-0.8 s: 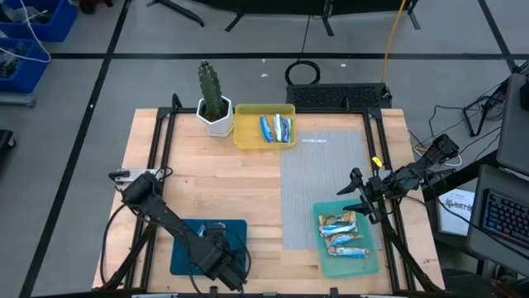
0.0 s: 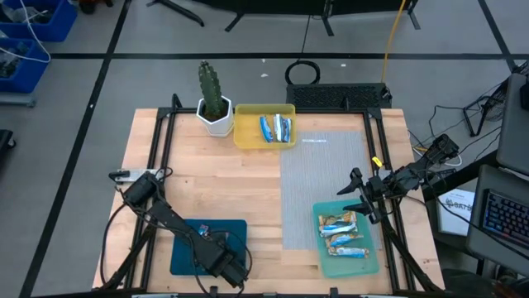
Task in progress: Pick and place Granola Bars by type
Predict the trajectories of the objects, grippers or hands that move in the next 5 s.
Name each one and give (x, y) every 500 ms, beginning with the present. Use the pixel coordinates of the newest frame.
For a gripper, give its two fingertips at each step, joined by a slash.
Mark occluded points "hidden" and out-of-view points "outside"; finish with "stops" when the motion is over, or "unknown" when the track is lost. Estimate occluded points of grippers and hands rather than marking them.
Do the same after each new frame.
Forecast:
robot's left gripper: (218, 257)/(219, 257) (210, 255)/(224, 255) (210, 250)/(231, 252) (216, 232)/(235, 239) (217, 212)/(229, 226) (213, 205)/(212, 221) (202, 199)/(198, 216) (209, 189)/(206, 206) (209, 180)/(208, 196) (209, 176)/(207, 193) (211, 176)/(211, 192)

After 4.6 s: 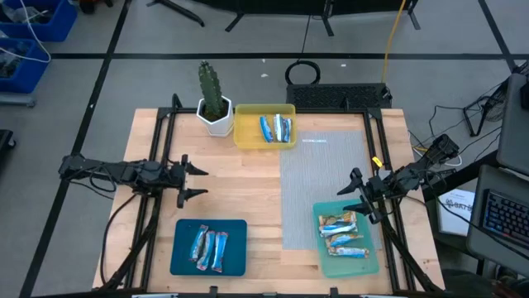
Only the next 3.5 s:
robot's left gripper: (209, 175)/(208, 191) (211, 177)/(211, 192) (211, 176)/(211, 191) (207, 169)/(205, 185) (206, 171)/(205, 187) (207, 173)/(204, 190) (206, 180)/(202, 197) (206, 184)/(200, 201)

